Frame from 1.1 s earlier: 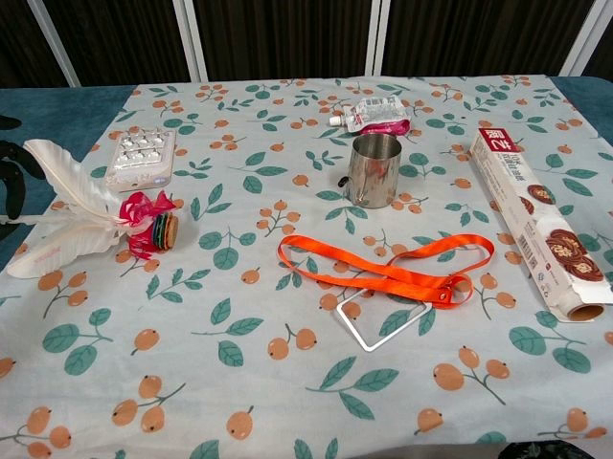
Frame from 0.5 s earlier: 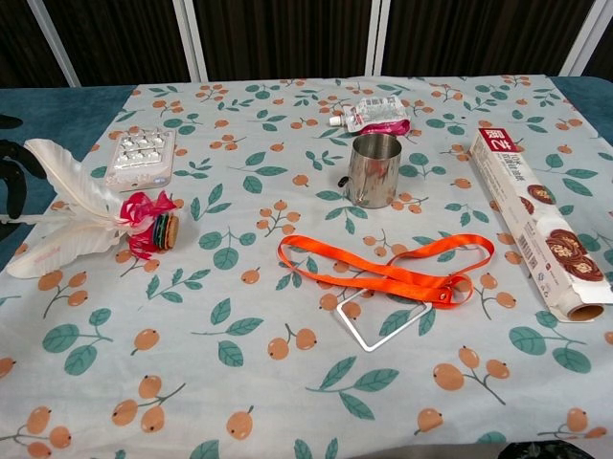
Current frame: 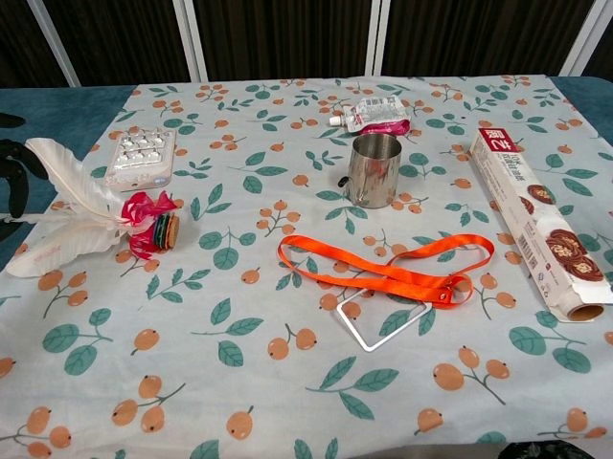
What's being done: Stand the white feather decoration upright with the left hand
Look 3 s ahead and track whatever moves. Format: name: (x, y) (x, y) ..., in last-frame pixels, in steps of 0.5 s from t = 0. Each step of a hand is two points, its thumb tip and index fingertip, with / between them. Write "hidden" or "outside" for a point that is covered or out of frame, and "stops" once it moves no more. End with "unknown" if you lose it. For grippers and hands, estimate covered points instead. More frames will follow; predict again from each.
white feather shuttlecock decoration: (94, 216) (99, 206) (118, 187) (151, 174) (165, 181) stops
left robot hand: (18, 222)/(16, 213) (25, 206)/(23, 198) (65, 168)/(66, 157) (115, 163)/(128, 140) (115, 162)/(164, 79) (76, 85)/(101, 0) outside

